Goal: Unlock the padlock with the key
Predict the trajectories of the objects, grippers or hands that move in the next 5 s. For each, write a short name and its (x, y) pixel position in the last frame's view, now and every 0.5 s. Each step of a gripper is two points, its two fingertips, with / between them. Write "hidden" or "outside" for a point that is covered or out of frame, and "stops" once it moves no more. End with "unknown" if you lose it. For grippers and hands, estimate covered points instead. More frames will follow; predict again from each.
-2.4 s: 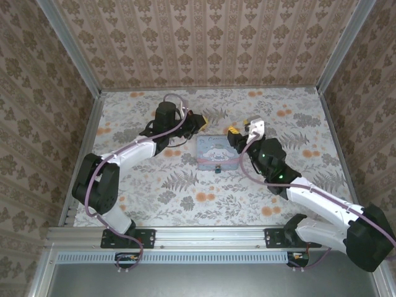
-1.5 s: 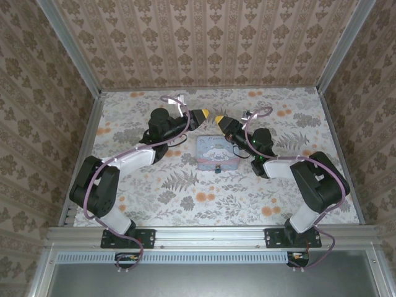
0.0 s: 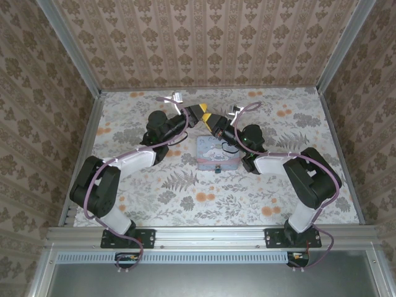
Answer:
light blue cartoon tin box: (218, 152) (218, 152) (218, 152) (218, 152) (218, 152) (218, 152) (217, 150) (216, 148) (214, 147) stops
robot's left gripper: (206, 106)/(206, 106) (206, 106)/(206, 106) (203, 106)/(205, 105) (187, 110)/(192, 107) (203, 143)/(212, 142) (214, 170)/(225, 169) (208, 162)/(218, 160) (210, 160)/(220, 158) (209, 159)/(219, 156) (204, 163)/(217, 164) (206, 169)/(220, 174)
robot's right gripper: (203, 115)/(203, 117) (202, 117)/(202, 118) (206, 118)/(206, 118) (215, 123)/(215, 124) (236, 135)/(237, 135) (244, 144)/(244, 144) (242, 146)/(242, 146) (234, 138)/(234, 138) (232, 135)/(232, 136) (235, 129)/(235, 129) (224, 134)/(224, 134)

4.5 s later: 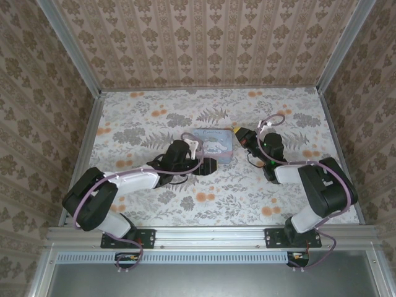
robot's left gripper: (204, 163)/(217, 165) (206, 169)/(220, 174) (206, 166)/(219, 172) (210, 161)/(223, 168) (213, 158)/(226, 164) (214, 157)/(225, 160) (214, 157)/(225, 159) (215, 158)/(224, 159) (215, 157)/(222, 157) (215, 157)/(220, 156) (215, 157)/(216, 157)
robot's right gripper: (235, 129)/(235, 129) (224, 134)/(224, 135) (221, 139)/(221, 139) stops

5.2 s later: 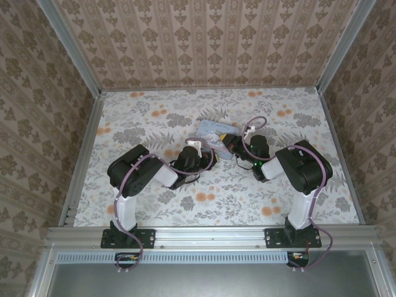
robot's right gripper: (221, 137)/(221, 137) (223, 136)/(223, 136) (227, 145)/(227, 145) (226, 165)/(226, 165) (224, 167)/(224, 168) (224, 162)/(224, 163) (223, 159)/(223, 159) (223, 156)/(223, 156) stops

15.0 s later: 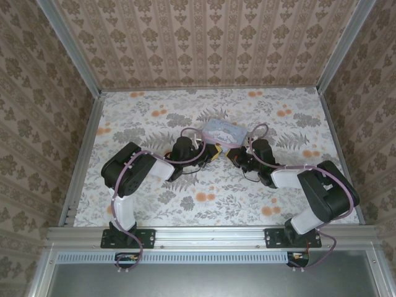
light blue cartoon tin box: (224, 135) (221, 133) (218, 131) (218, 130) (216, 129) (214, 128) (214, 127) (212, 126) (213, 127) (210, 125) (209, 125)
small padlock: (220, 148) (218, 145) (217, 142) (217, 141) (216, 139) (215, 138) (215, 139) (213, 136) (214, 135) (212, 134) (210, 134)
robot's left gripper: (220, 152)/(220, 151) (219, 147)/(219, 146) (218, 145)/(218, 145) (219, 145)/(219, 145) (217, 142)/(217, 142) (216, 141)/(217, 141) (216, 142)/(216, 141) (215, 140)/(215, 139) stops
robot's right gripper: (226, 154)/(226, 154) (224, 149)/(224, 149) (223, 147)/(223, 147) (224, 147)/(225, 147) (222, 144)/(222, 144) (222, 140)/(222, 140) (221, 141)/(221, 142) (219, 139)/(219, 139) (220, 137)/(220, 137) (217, 138)/(217, 138) (216, 137)/(216, 138)

